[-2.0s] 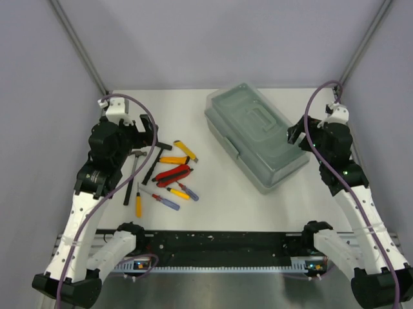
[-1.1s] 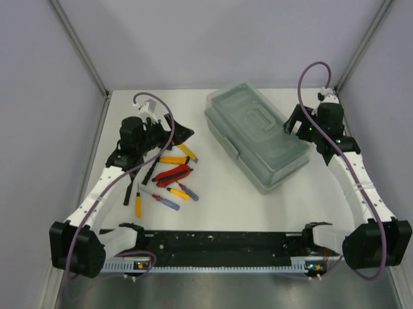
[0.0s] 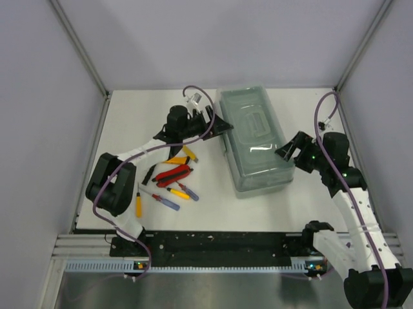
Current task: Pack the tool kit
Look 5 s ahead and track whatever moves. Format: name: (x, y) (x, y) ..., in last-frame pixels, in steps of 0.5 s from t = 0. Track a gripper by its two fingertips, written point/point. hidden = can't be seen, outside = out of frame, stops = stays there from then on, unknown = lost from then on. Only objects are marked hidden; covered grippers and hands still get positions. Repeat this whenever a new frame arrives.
robot's left gripper: (223, 132)/(233, 127) (208, 127)/(223, 122) (205, 142)/(217, 136) (216, 147)/(220, 138) (221, 148)/(224, 138) (224, 145)/(225, 137) (225, 144)/(226, 136) (225, 144)/(226, 136) (224, 143)/(225, 136) (224, 141)/(226, 133) (224, 147)/(229, 137)
robot's right gripper: (277, 151)/(291, 159) (284, 138)/(301, 145) (266, 140)/(283, 141) (259, 140)/(277, 139) (259, 140)/(278, 139) (256, 139)/(275, 138) (245, 141)/(265, 137) (242, 140)/(263, 137) (242, 139)/(263, 137) stops

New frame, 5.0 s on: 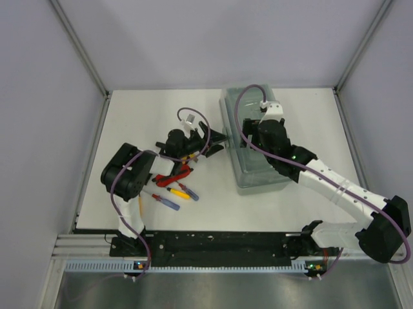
robot's left gripper: (224, 146)/(229, 137) (226, 144)/(228, 133) (227, 141)/(227, 132) (229, 140)/(230, 129) (230, 139)/(230, 132) (229, 139)/(231, 131) (227, 138)/(231, 131) (227, 138)/(230, 130) (223, 139)/(224, 131) (218, 154)/(221, 142) (201, 141)/(212, 131)

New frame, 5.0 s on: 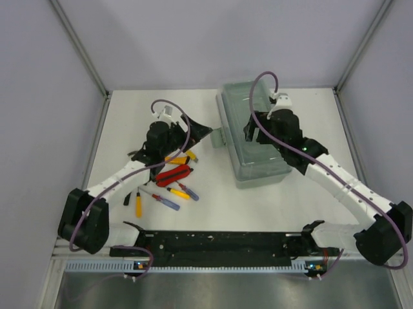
green toolbox with clear lid: (254, 133) (254, 133) (249, 134) (243, 135) (243, 135) (243, 135) (244, 134) stops
robot's left gripper: (199, 139)/(211, 129) (209, 123)/(222, 118) (235, 115)/(248, 111) (247, 117)/(260, 112) (251, 111)/(263, 105) (250, 111)/(263, 106) (253, 111)/(266, 105) (256, 109)/(265, 103) (257, 108)/(265, 102) (256, 111)/(265, 104) (256, 112)/(268, 107)
robot's right gripper: (246, 129)/(265, 129) (268, 130)/(286, 134) (262, 135)/(274, 138) (265, 139)/(277, 143) (273, 142)/(286, 147) (276, 158)/(290, 163) (276, 158)/(291, 164) (278, 147)/(293, 152) (269, 129)/(280, 133) (265, 124)/(274, 128) (268, 124)/(277, 128)

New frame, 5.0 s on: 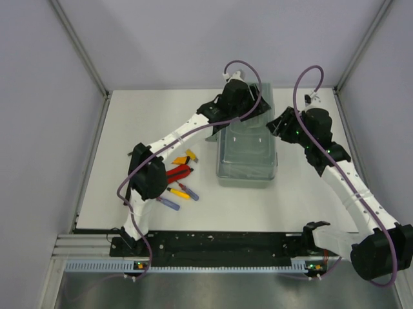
green toolbox with clear lid: (247, 134) (250, 133) (250, 133) (249, 133) (248, 132) (247, 132) (246, 129) (246, 127) (249, 125) (253, 124) (249, 120)
robot's left gripper: (256, 112)/(268, 107) (261, 111)/(270, 106) (261, 111)/(269, 106) (261, 111)/(269, 106) (254, 112)/(265, 106) (218, 116)/(237, 108) (198, 127)/(215, 118) (194, 130)/(206, 122) (204, 150)/(216, 144) (213, 150)/(218, 148) (211, 144)/(211, 144)
robot's right gripper: (268, 124)/(277, 128) (268, 125)/(277, 129) (264, 122)/(271, 124) (260, 119)/(265, 121) (260, 118)/(262, 119) (255, 113)/(255, 114) (255, 111)/(255, 111) (263, 108)/(263, 108) (270, 107)/(271, 107) (284, 107)/(284, 107) (288, 105)/(288, 105)

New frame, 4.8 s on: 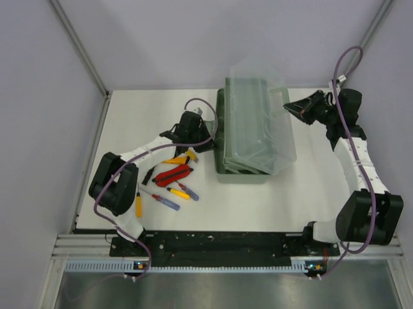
green toolbox with clear lid: (254, 122) (242, 115) (244, 114) (245, 114) (246, 115) (246, 117) (248, 117) (253, 118) (258, 119) stops
robot's left gripper: (215, 146)/(215, 146) (200, 139)/(200, 139) (193, 138)/(196, 137) (191, 141)/(195, 139) (192, 141)/(195, 140) (194, 139)/(197, 137) (195, 138)/(199, 136) (198, 137)/(202, 135) (202, 143)/(211, 139) (170, 132)/(190, 127) (150, 157)/(164, 156)
robot's right gripper: (287, 106)/(287, 106) (289, 102)/(289, 102) (293, 106)/(293, 106) (294, 115)/(297, 120) (298, 128)/(303, 137) (299, 139)/(302, 145) (300, 146)/(303, 152) (307, 152)/(310, 158) (330, 131)/(338, 140) (333, 112)/(345, 121) (302, 121)/(315, 124)

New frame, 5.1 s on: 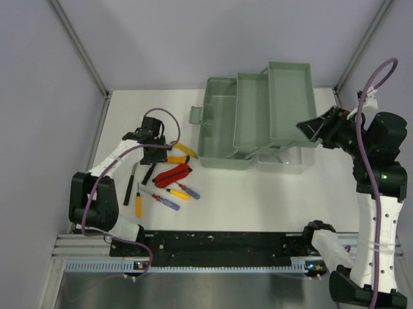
black mallet: (156, 162) (156, 162) (155, 162) (150, 157) (155, 136) (203, 118) (219, 117) (219, 120) (220, 125) stops
robot's left gripper: (150, 163)/(163, 162) (147, 168)/(158, 166) (151, 168)/(157, 166) (150, 162)/(150, 162) (156, 143)/(156, 143) (204, 124)/(204, 124) (220, 122)/(220, 122) (219, 122)/(219, 122) (214, 124)/(219, 123) (215, 119)/(218, 118) (167, 112)/(181, 109)
robot's right gripper: (299, 123)/(311, 127) (294, 125)/(306, 130) (295, 123)/(308, 129) (298, 123)/(310, 129) (299, 126)/(312, 132) (294, 135)/(306, 141) stops

